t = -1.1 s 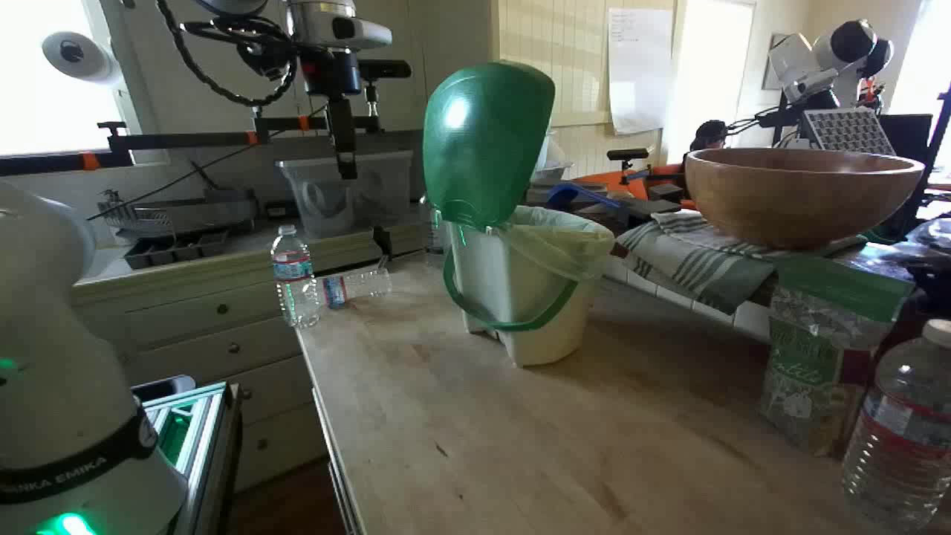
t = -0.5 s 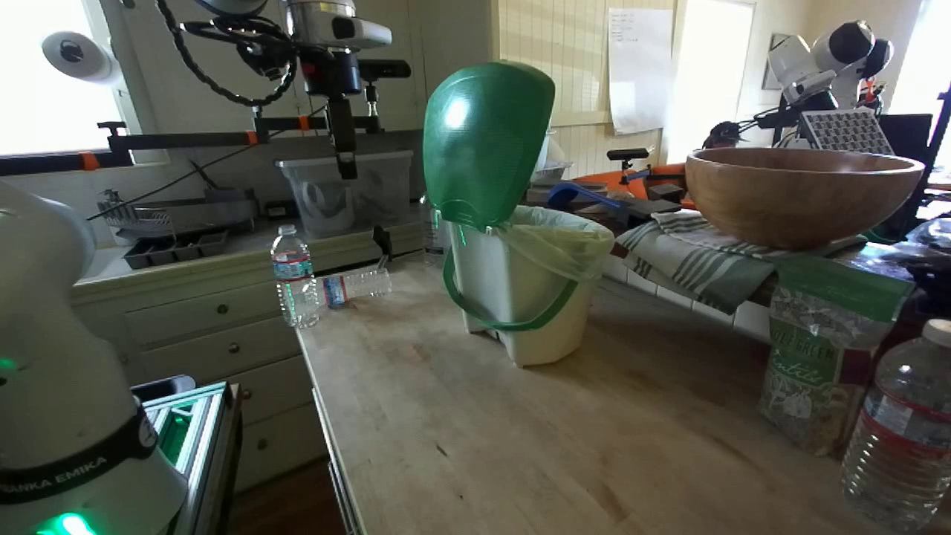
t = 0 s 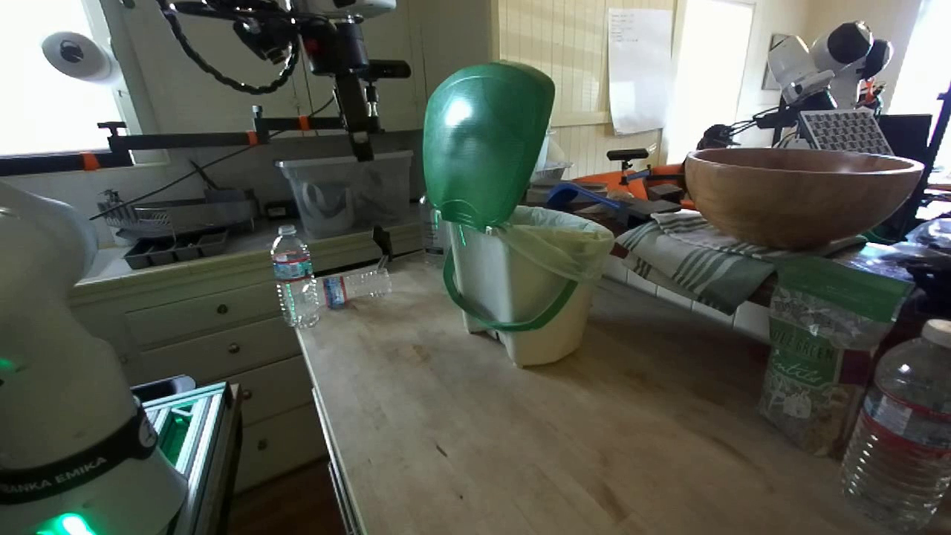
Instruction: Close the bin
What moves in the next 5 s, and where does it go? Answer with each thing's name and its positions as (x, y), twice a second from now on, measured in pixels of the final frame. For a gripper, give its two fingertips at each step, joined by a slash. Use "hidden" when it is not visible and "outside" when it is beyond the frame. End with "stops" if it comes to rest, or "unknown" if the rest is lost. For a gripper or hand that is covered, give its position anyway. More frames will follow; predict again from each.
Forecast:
green bin lid: (486, 141) (486, 141) (486, 141) (486, 141) (486, 141) (487, 142) (491, 143) (502, 160) (526, 220) stops
black robot gripper: (366, 160)/(361, 156) (415, 128)/(390, 135) (426, 123)/(400, 132) (438, 107)/(412, 119) (453, 94)/(426, 108) (470, 91)/(442, 106) (487, 97)/(456, 110) (496, 112)/(462, 124) (503, 128)/(468, 138) (501, 126)/(465, 135) (473, 130)/(447, 135)

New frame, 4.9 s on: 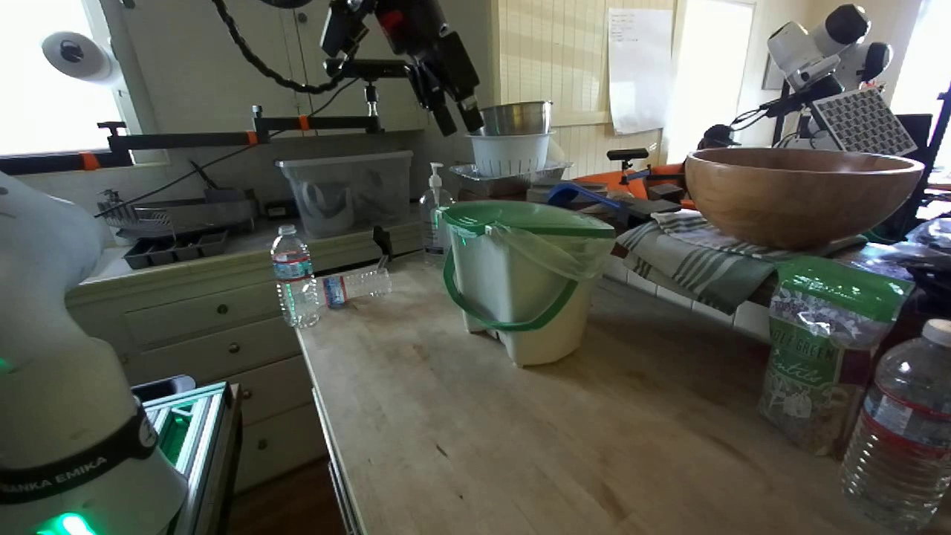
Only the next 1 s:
black robot gripper: (475, 129)/(449, 134) (458, 137)/(434, 141) (458, 137)/(434, 141)

